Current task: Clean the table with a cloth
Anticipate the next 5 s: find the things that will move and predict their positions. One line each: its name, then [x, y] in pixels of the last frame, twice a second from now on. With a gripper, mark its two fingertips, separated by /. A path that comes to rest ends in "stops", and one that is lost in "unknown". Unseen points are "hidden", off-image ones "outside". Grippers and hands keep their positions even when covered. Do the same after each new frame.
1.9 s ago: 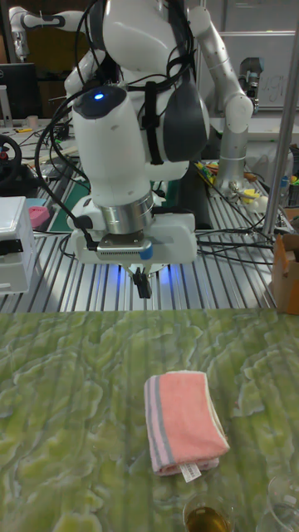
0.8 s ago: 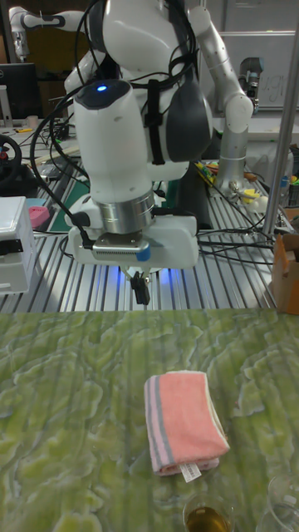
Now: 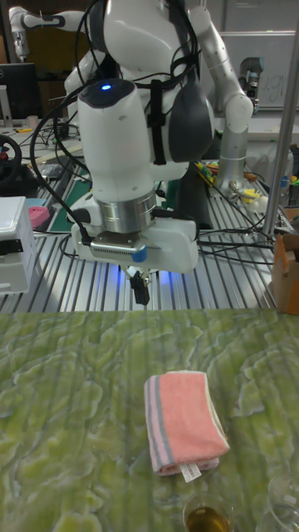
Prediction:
robot gripper: [139, 303]/[145, 304] [132, 302]/[153, 306] [125, 300]/[161, 307] [119, 301]/[168, 310] [122, 311]/[171, 321] [125, 322]/[174, 332] [127, 334]/[176, 344] [129, 352]/[178, 364] [129, 366]/[178, 379] [132, 369]/[180, 382] [135, 371]/[183, 385]

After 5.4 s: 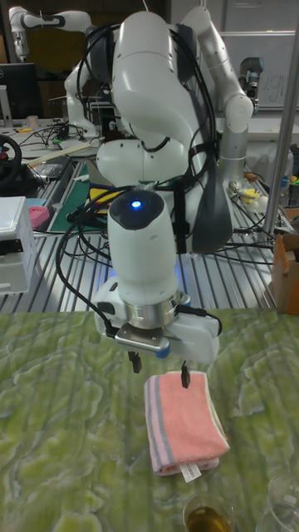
pink striped cloth: [183, 424] [183, 424] [184, 425] [187, 426] [190, 428] [189, 429] [188, 429] [187, 430] [175, 431] [163, 432] [139, 437]
robot gripper: [137, 372]/[185, 387] [139, 385]/[186, 398] [141, 397]/[188, 409] [145, 407]/[191, 419] [148, 417]/[195, 429] [154, 420]/[191, 429] [159, 420]/[185, 427] [165, 421]/[180, 425] [153, 422]/[168, 426] [142, 422]/[156, 426] [116, 428]/[131, 431]

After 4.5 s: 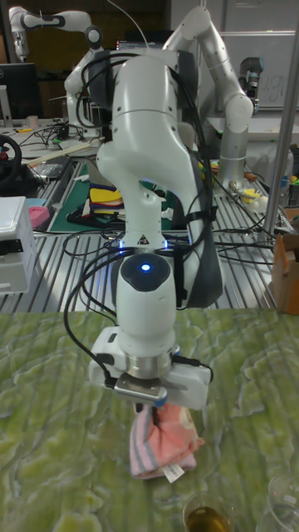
pink striped cloth: [163, 432] [139, 437] [122, 441] [111, 444] [106, 446] [103, 449] [111, 446] [124, 440] [141, 432] [149, 427] [151, 425]
robot gripper: [142, 422]/[156, 426] [116, 428]/[131, 431] [99, 432]/[114, 435] [88, 436]/[104, 438] [82, 439]/[98, 441] [80, 442]/[95, 443] [88, 439]/[103, 440] [102, 432]/[117, 434] [119, 424]/[134, 426] [128, 418]/[143, 421] [129, 416]/[144, 420]

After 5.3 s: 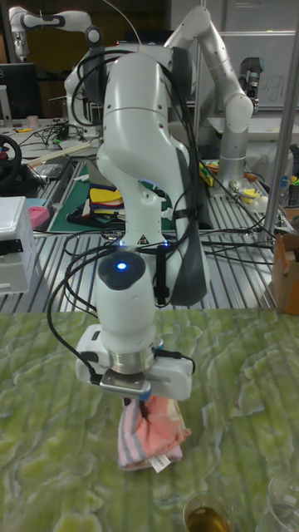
pink striped cloth: [151, 424] [151, 424] [151, 423] [150, 425] [144, 427] [122, 433] [104, 435] [84, 436] [98, 433] [116, 428] [131, 425]
robot gripper: [129, 415]/[145, 418] [129, 415]/[144, 418] [128, 414]/[144, 417] [129, 414]/[144, 419] [122, 417]/[137, 422] [99, 424]/[114, 428] [82, 428]/[97, 431] [61, 430]/[76, 432] [76, 426]/[91, 429] [95, 421]/[109, 424] [109, 416]/[126, 421]

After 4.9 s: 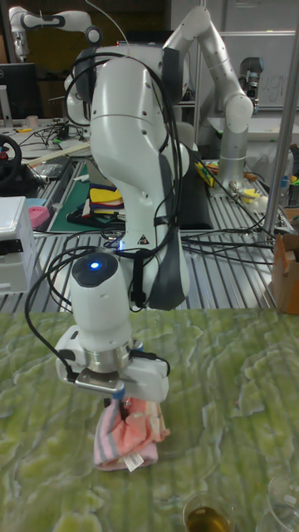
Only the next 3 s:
pink striped cloth: [130, 425] [134, 425] [138, 425] [140, 424] [139, 423] stops
robot gripper: [110, 417]/[124, 420] [105, 415]/[131, 422] [100, 414]/[137, 423] [97, 407]/[141, 419] [95, 392]/[140, 405] [93, 378]/[140, 392] [92, 372]/[140, 387]

